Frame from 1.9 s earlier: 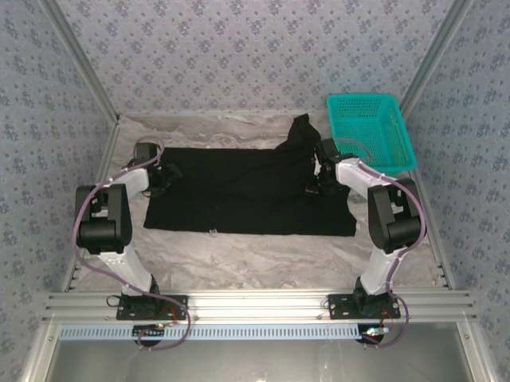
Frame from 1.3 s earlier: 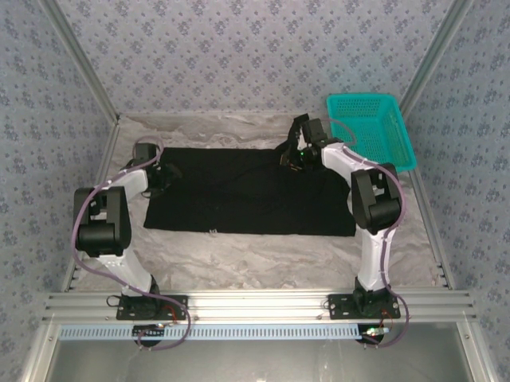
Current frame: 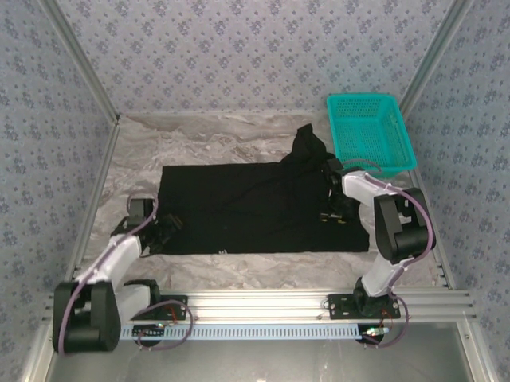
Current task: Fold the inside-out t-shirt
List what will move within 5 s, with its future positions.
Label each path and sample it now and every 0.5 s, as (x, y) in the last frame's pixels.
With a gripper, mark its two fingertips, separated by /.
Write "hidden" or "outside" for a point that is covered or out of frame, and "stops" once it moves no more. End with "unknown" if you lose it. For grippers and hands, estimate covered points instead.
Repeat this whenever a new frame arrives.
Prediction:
robot's left gripper: (166, 236)/(177, 226) (162, 214)/(175, 203) (159, 184)/(171, 174) (159, 185)/(171, 175) (154, 187)/(167, 176) (154, 187)/(167, 176) (158, 173)/(169, 165) (162, 171)/(169, 166) (161, 176)/(169, 171) (164, 176)/(165, 175) (165, 169)/(165, 169)
robot's right gripper: (327, 219)/(339, 221) (309, 180)/(327, 181) (303, 147)/(317, 151) (302, 157)/(305, 159) (294, 147)/(294, 147) (286, 141)/(286, 141) (286, 141)/(286, 141) (286, 141)/(286, 141) (286, 141)/(286, 141) (286, 140)/(286, 140) (294, 145)/(294, 145)

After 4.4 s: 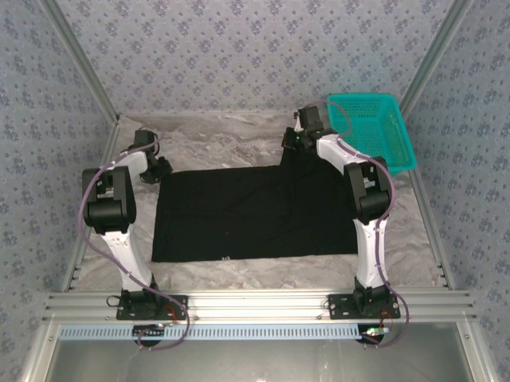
black t-shirt: (265, 208) (265, 208) (262, 217) (264, 220) (266, 224) stops
robot's left gripper: (162, 176)/(167, 174) (165, 172)/(165, 172) (164, 178)/(164, 178) (168, 214)/(168, 214) (161, 206)/(161, 206) (157, 225)/(164, 220) (167, 207)/(181, 197) (176, 208)/(190, 200) stops
robot's right gripper: (286, 140)/(286, 140) (288, 142)/(289, 142) (308, 176)/(309, 176) (322, 224)/(322, 224) (330, 218)/(331, 218) (330, 231)/(338, 233) (290, 201)/(306, 201) (289, 203)/(295, 202) (329, 205)/(329, 205) (362, 225)/(362, 226) (372, 226)/(381, 231)

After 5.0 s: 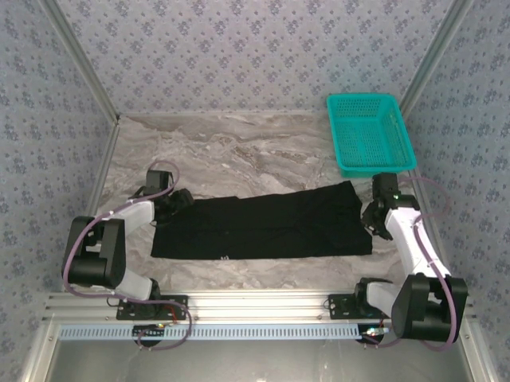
black t-shirt: (267, 224) (267, 224) (267, 224) (267, 223) (265, 221) (261, 218) (260, 215) stops
robot's left gripper: (173, 208)/(188, 200) (173, 211)/(188, 203) (171, 211)/(186, 203) (170, 210)/(185, 202) (174, 210)/(190, 201) (168, 185)/(184, 175) (174, 194)/(190, 183) stops
robot's right gripper: (372, 225)/(381, 231) (343, 198)/(355, 204) (354, 190)/(356, 191) (342, 185)/(356, 188) (330, 206)/(342, 209) (319, 199)/(334, 204) (306, 193)/(324, 197) (314, 204)/(336, 209) (335, 203)/(361, 214) (332, 210)/(354, 219) (331, 212)/(350, 217)

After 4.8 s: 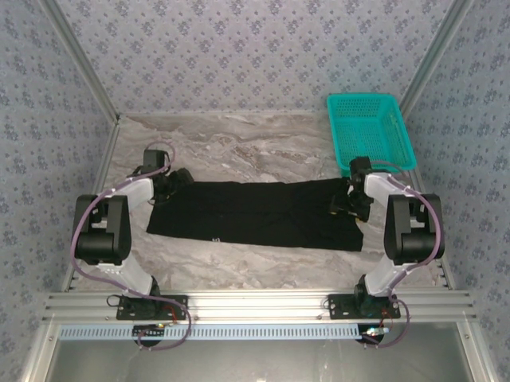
black t-shirt: (261, 213) (259, 213) (258, 213) (257, 213) (257, 213) (256, 213) (263, 214) (284, 215) (305, 216) (323, 221) (306, 222)
robot's left gripper: (172, 191)/(188, 180) (171, 192)/(188, 181) (171, 193)/(187, 182) (170, 192)/(187, 182) (170, 193)/(187, 182) (169, 194)/(186, 183) (168, 194)/(185, 183) (190, 194)/(207, 186) (211, 205)/(228, 201) (232, 220)/(250, 218) (230, 220)/(248, 218)
robot's right gripper: (334, 212)/(352, 218) (331, 213)/(349, 217) (331, 212)/(340, 214) (324, 203)/(340, 209) (327, 203)/(346, 210) (323, 206)/(331, 208) (338, 209)/(340, 209) (359, 209)/(360, 210) (377, 199)/(379, 199) (383, 191)/(384, 191) (360, 186)/(362, 185)

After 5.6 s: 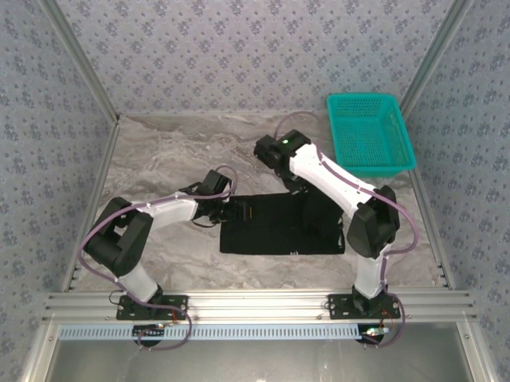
black t-shirt: (285, 222) (280, 223) (278, 223) (272, 222) (265, 222) stops
robot's left gripper: (230, 218)/(247, 215) (231, 217)/(248, 215) (231, 217)/(248, 214) (231, 217)/(248, 214) (210, 218)/(227, 212) (187, 215)/(204, 206) (217, 194)/(233, 186) (222, 193)/(227, 191) (211, 190)/(216, 188) (209, 190)/(216, 186) (204, 191)/(211, 187)
robot's right gripper: (313, 183)/(315, 182) (286, 192)/(287, 192) (279, 193)/(281, 193) (270, 198)/(271, 197) (241, 207)/(251, 205) (224, 201)/(237, 199) (256, 219)/(267, 217) (260, 230)/(267, 228) (255, 232)/(264, 227) (264, 230)/(272, 227) (240, 230)/(240, 230)

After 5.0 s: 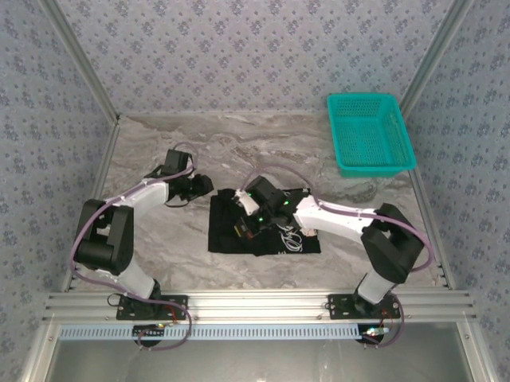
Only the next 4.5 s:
black t-shirt: (264, 222) (253, 228) (242, 234) (249, 234) (260, 229) (260, 219) (260, 219) stops
robot's left gripper: (203, 191)/(211, 188) (185, 201)/(195, 195) (190, 204)/(204, 198) (206, 211)/(221, 208) (232, 182)/(238, 182) (229, 165)/(246, 166) (199, 182)/(218, 179) (202, 209)/(212, 204) (216, 197)/(216, 197) (217, 183)/(217, 183)
robot's right gripper: (239, 231)/(239, 230) (194, 252)/(201, 245) (230, 221)/(242, 214) (269, 222)/(280, 221) (286, 228)/(297, 229) (275, 191)/(288, 192) (260, 167)/(273, 168) (256, 170)/(265, 170) (260, 173)/(260, 173) (264, 168)/(265, 168)

